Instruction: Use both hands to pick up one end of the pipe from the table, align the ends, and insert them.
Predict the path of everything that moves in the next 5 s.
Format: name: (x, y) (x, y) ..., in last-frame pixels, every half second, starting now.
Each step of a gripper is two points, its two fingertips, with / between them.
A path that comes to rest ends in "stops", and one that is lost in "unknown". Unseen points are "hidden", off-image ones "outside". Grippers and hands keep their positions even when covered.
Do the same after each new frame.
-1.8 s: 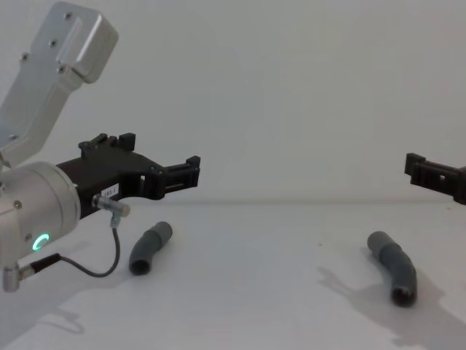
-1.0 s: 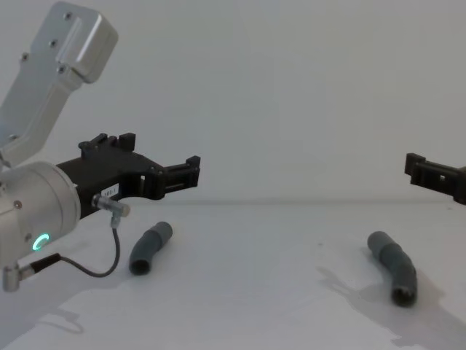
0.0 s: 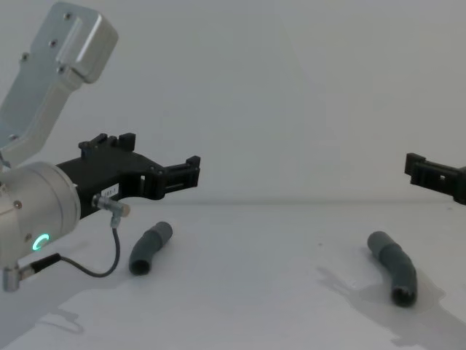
robot's left gripper: (134, 139)/(194, 163) (134, 139)/(194, 163) (134, 139)/(194, 163) (134, 139)/(194, 163) (134, 139)/(194, 163) (134, 139)/(194, 163) (134, 139)/(194, 163) (127, 132)/(187, 159) (110, 150)/(171, 172) (102, 173)/(164, 190) (104, 182)/(166, 198)

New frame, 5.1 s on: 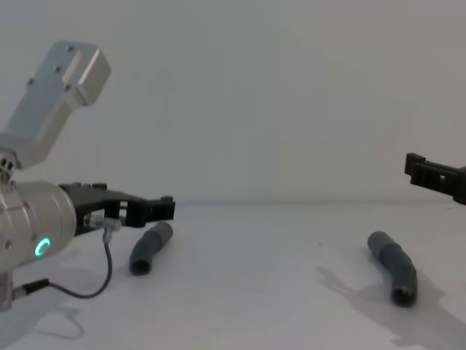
robot's left gripper: (105, 190)/(166, 205) (109, 214)/(170, 227) (112, 193)/(171, 205) (108, 204)/(166, 215) (100, 215)/(158, 225) (104, 221)/(160, 234) (125, 225)/(180, 238) (131, 231)/(185, 241) (133, 237)/(187, 245) (130, 240)/(183, 248) (128, 241)/(180, 249)

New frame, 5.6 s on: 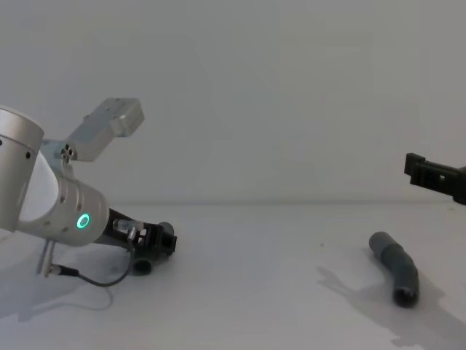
robot's right gripper: (408, 160)/outside (408, 160)/outside (408, 160)/outside (408, 160)/outside (407, 160)/outside (389, 166)/(455, 156) (366, 172)/(429, 161) (359, 185)/(420, 175) (367, 212)/(428, 202) (363, 235)/(423, 226) (360, 251)/(419, 242)

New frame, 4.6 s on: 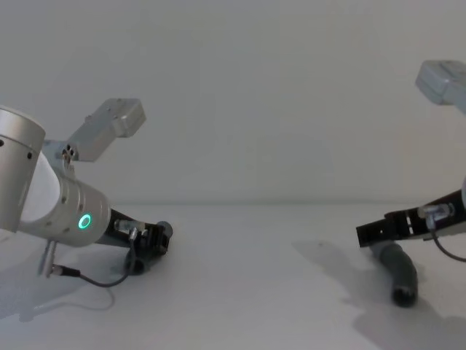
gray pipe with white connector: (150, 246) (150, 246) (150, 246) (150, 246) (150, 246) (150, 246) (150, 246) (173, 210) (201, 164) (223, 136) (236, 127)
gray corrugated pipe: (398, 266) (398, 266) (398, 266) (396, 266) (394, 267) (396, 270) (396, 270) (396, 268) (396, 259) (397, 236) (397, 209)
robot's left gripper: (143, 244)/(161, 247) (143, 244)/(161, 247) (143, 244)/(161, 247) (143, 244)/(161, 247) (143, 244)/(161, 247) (143, 244)/(161, 247) (143, 244)/(161, 247) (168, 206)/(185, 209) (200, 158)/(215, 162) (230, 122)/(243, 130) (242, 113)/(252, 126)
robot's right gripper: (362, 238)/(422, 229) (360, 253)/(419, 244) (361, 261)/(419, 252) (361, 264)/(417, 254) (373, 262)/(404, 257) (382, 260)/(396, 258) (383, 260)/(396, 258) (383, 260)/(396, 258) (383, 257)/(397, 253) (376, 224)/(388, 217) (366, 199)/(376, 188)

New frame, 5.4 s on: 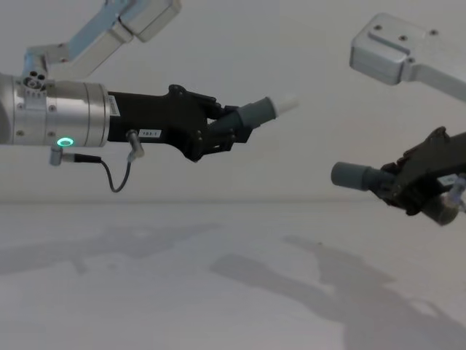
gray pipe with white connector: (246, 119) (253, 115) (260, 112) (264, 114) (263, 122) stops
gray corrugated pipe: (397, 188) (402, 163) (407, 139) (413, 121) (415, 116) (406, 110) (397, 99) (394, 93) (391, 88) (399, 87) (402, 86)
robot's left gripper: (240, 115)/(247, 130) (241, 101)/(249, 119) (257, 94)/(265, 112) (261, 109)/(267, 129) (259, 113)/(265, 133) stops
robot's right gripper: (375, 187)/(383, 174) (393, 160)/(399, 147) (386, 136)/(391, 121) (395, 123)/(398, 107) (397, 123)/(400, 106) (386, 113)/(388, 96) (376, 104)/(378, 87) (365, 99)/(367, 82) (366, 93)/(368, 76) (380, 94)/(382, 77) (381, 94)/(383, 77)

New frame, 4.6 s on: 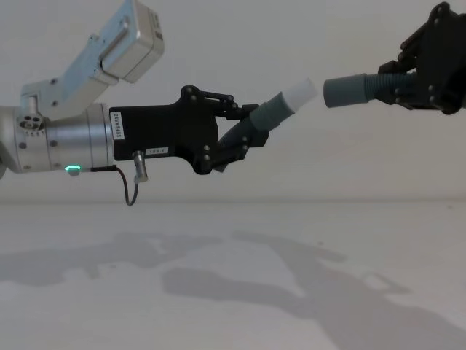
gray corrugated pipe: (400, 87) (402, 85) (399, 81) (396, 77) (393, 74) (391, 72) (394, 71) (396, 69) (392, 69) (389, 70) (384, 74)
robot's right gripper: (380, 94)/(382, 77) (382, 93)/(384, 76) (383, 89)/(384, 71) (375, 87)/(376, 69) (374, 83)/(375, 65) (372, 82)/(372, 65) (376, 81)/(377, 63) (379, 80)/(379, 62) (374, 82)/(374, 64) (371, 79)/(371, 61) (364, 86)/(364, 69)

